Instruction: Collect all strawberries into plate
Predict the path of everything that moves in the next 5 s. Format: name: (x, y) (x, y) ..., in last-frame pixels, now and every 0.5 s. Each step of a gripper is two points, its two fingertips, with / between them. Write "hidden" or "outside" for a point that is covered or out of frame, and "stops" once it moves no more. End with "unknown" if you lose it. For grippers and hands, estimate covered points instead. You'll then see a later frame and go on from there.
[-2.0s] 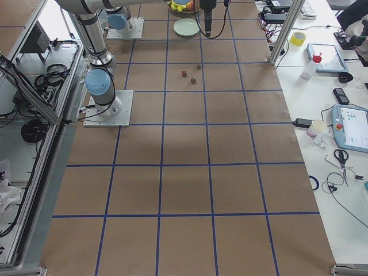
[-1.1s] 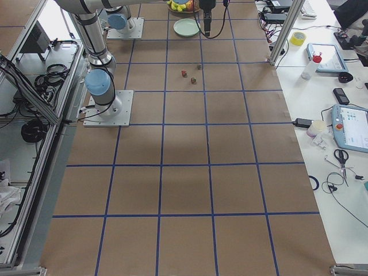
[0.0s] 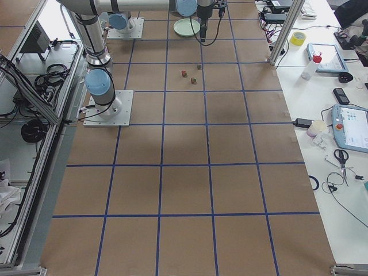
dark red strawberry: (199, 67) (199, 67) (199, 67) (198, 64) (196, 61) (194, 57) (189, 55) (187, 54) (187, 54) hidden hidden
robot's right gripper: (205, 30)/(203, 41) (201, 45)/(199, 56) (200, 55)/(196, 65) (200, 61)/(197, 70) (200, 64)/(199, 68) (194, 53)/(192, 57) (189, 53)/(188, 57) (195, 50)/(192, 59) (191, 61)/(187, 69) (187, 69)/(182, 76) (185, 72)/(182, 77)

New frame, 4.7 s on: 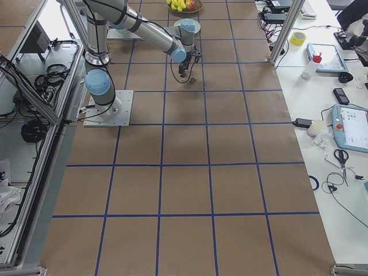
red strawberry: (184, 74) (183, 68) (183, 63) (182, 58) (182, 57) hidden hidden hidden hidden hidden (182, 57)
red strawberry with green top: (193, 81) (193, 81) (193, 81) (193, 81) (193, 81) (193, 81) (193, 81) (193, 77) (193, 70) (193, 62) (193, 57)
robot's right gripper: (186, 70)/(181, 77) (186, 72)/(184, 75) (185, 56)/(183, 60) (183, 57)/(181, 60) (190, 51)/(185, 61) (197, 65)/(195, 75) (192, 75)/(190, 84) (192, 76)/(190, 84) (193, 77)/(193, 81) (194, 60)/(193, 64) (191, 56)/(190, 59)

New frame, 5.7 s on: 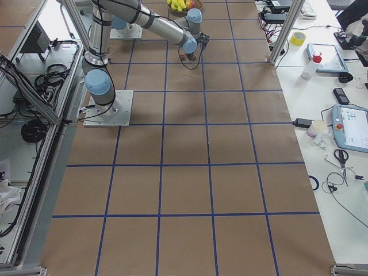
robot's left gripper: outside outside outside outside outside/(191, 6) (191, 7)/(192, 15) (191, 14)/(192, 22) (188, 21)/(189, 29) (184, 28)/(184, 36) (183, 35)/(184, 42) (184, 40)/(186, 47)
robot's right gripper: (193, 52)/(190, 60) (198, 45)/(196, 56) (200, 43)/(200, 53) (203, 28)/(204, 38) (207, 27)/(208, 37) (202, 28)/(203, 38) stops

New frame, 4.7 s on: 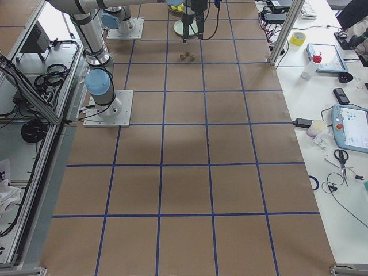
dark red strawberry: (187, 54) (187, 54) (187, 54) (187, 54) (187, 53) (188, 44) (189, 35) (190, 25) (189, 26) (189, 28) (189, 29)
robot's left gripper: (184, 37)/(185, 44) (184, 42)/(186, 49) (184, 46)/(186, 53) (183, 48)/(186, 54) (183, 50)/(185, 55) (185, 51)/(186, 53) (187, 39)/(188, 41) (188, 22)/(189, 24) (186, 20)/(187, 24) (188, 16)/(191, 24) (195, 25)/(199, 32)

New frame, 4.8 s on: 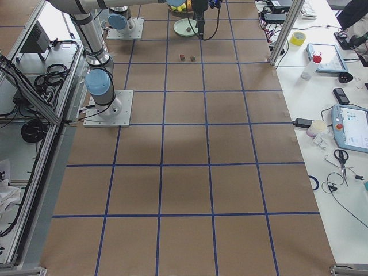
red strawberry with green top: (193, 58) (193, 58) (193, 58) (194, 57) (195, 56) (195, 49) (193, 38) (187, 34) (182, 29) (179, 27) (179, 27)
robot's left gripper: (193, 20)/(196, 28) (196, 34)/(202, 39) (194, 46)/(203, 51) (191, 54)/(201, 59) (192, 58)/(197, 60) (194, 49)/(197, 51) (191, 29)/(193, 32) (186, 21)/(187, 24) (183, 19)/(185, 26) (185, 20)/(190, 28) (181, 30)/(189, 38)

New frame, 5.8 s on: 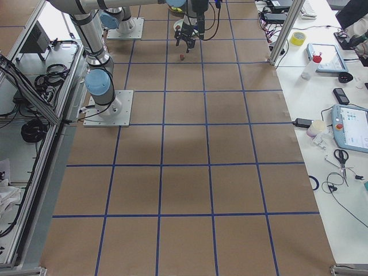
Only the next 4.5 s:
red strawberry: (182, 57) (182, 57) (183, 56) (187, 45) (189, 34) (186, 32) (183, 29) (181, 29) stops
robot's left gripper: (177, 47)/(186, 53) (176, 52)/(186, 59) (180, 56)/(185, 59) (185, 47)/(189, 50) (188, 31)/(191, 34) (185, 24)/(187, 27) (181, 22)/(183, 26) (186, 9)/(190, 17) outside/(197, 2) outside

